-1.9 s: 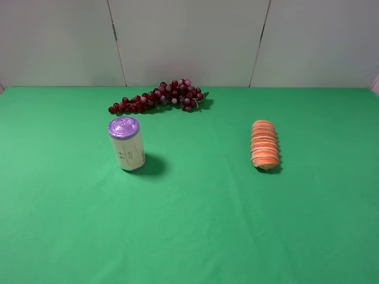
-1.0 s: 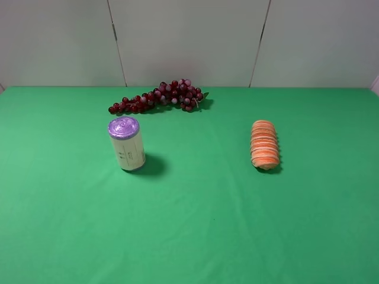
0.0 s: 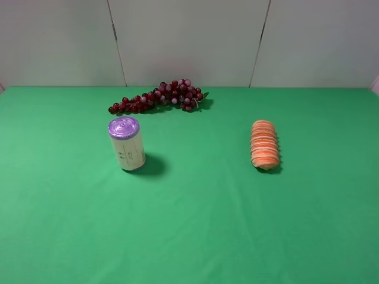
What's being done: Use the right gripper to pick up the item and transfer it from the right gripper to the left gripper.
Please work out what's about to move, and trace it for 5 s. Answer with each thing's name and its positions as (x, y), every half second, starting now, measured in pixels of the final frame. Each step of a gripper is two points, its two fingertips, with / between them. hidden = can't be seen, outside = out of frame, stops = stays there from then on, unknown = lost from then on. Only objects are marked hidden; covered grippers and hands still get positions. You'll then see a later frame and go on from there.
right gripper: outside outside outside (309, 137)/(362, 141) (262, 131)/(307, 134) (247, 138)/(289, 141) (243, 148)/(284, 152) (242, 153)/(282, 156) (243, 155)/(281, 157) (251, 156)/(277, 156) (256, 157)/(273, 156)

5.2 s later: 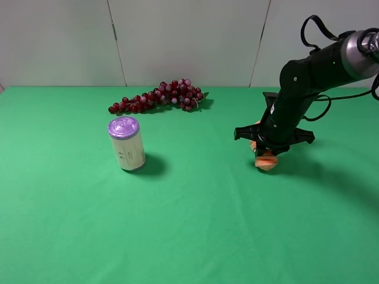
orange ridged bread roll: (264, 146) (272, 125) (251, 109) (202, 101) (197, 106) (196, 107) (196, 107) (198, 113) (201, 111) (199, 92) (193, 96)
left gripper: outside outside outside outside outside outside outside (32, 92)/(59, 139) (101, 66)/(102, 123) (126, 58)/(125, 115) (144, 57)/(143, 113)
right gripper: (256, 157)/(273, 156) (262, 136)/(276, 131) (247, 123)/(259, 115) (212, 120)/(222, 109) (207, 126)/(217, 114) (207, 127)/(217, 115) (207, 127)/(216, 114) (212, 131)/(219, 116) (216, 129)/(221, 112) (216, 111)/(221, 93) (210, 117)/(214, 98)

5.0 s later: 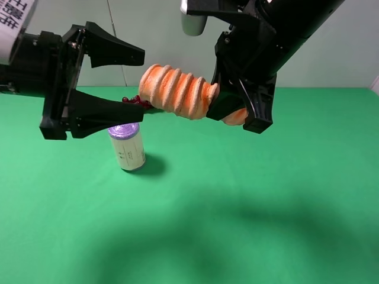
orange ridged bread roll: (193, 96) (186, 98) (185, 98) (185, 98) (186, 97) (186, 96) (186, 97) (185, 97) (185, 98) (185, 95) (185, 94)
left gripper: (144, 57)/(143, 113) (147, 48)/(151, 106) (163, 62)/(165, 118) (170, 60)/(174, 113) (179, 72)/(181, 110) (181, 80)/(184, 106) (180, 84)/(183, 102) (179, 85)/(181, 101) (179, 86)/(181, 102) (179, 82)/(181, 97) (179, 81)/(182, 96)
right gripper: (210, 117)/(214, 98) (203, 120)/(208, 100) (201, 121)/(207, 100) (201, 121)/(207, 100) (202, 120)/(208, 100) (203, 120)/(208, 99) (200, 124)/(204, 92) (198, 126)/(203, 69) (222, 92)/(237, 38) (263, 74)/(279, 44) (312, 90)/(358, 82)

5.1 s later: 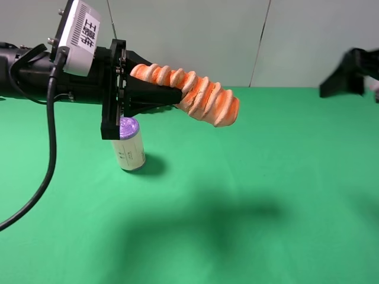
orange ridged bread roll: (185, 94) (185, 94) (184, 95) (184, 95) (184, 95) (184, 95) (184, 95) (184, 95) (184, 95) (162, 77) (120, 67)
left gripper: (179, 81)/(182, 96) (179, 81)/(181, 96) (179, 82)/(181, 96) (179, 82)/(181, 96) (179, 82)/(181, 96) (179, 82)/(181, 96) (179, 82)/(181, 96) (179, 82)/(181, 96) (179, 82)/(181, 96) (161, 67)/(161, 79) (122, 62)/(120, 71)

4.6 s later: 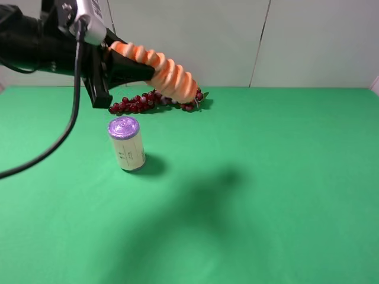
orange ridged bread roll: (154, 71) (108, 67) (93, 84) (78, 102) (74, 120) (76, 139) (77, 146) stops
left gripper: (154, 62)/(154, 73) (111, 62)/(109, 71) (95, 82)/(99, 90) (80, 101)/(90, 109) (67, 108)/(88, 119) (56, 109)/(91, 125) (56, 98)/(90, 113) (62, 80)/(86, 91) (68, 63)/(82, 70) (43, 59)/(53, 65) outside

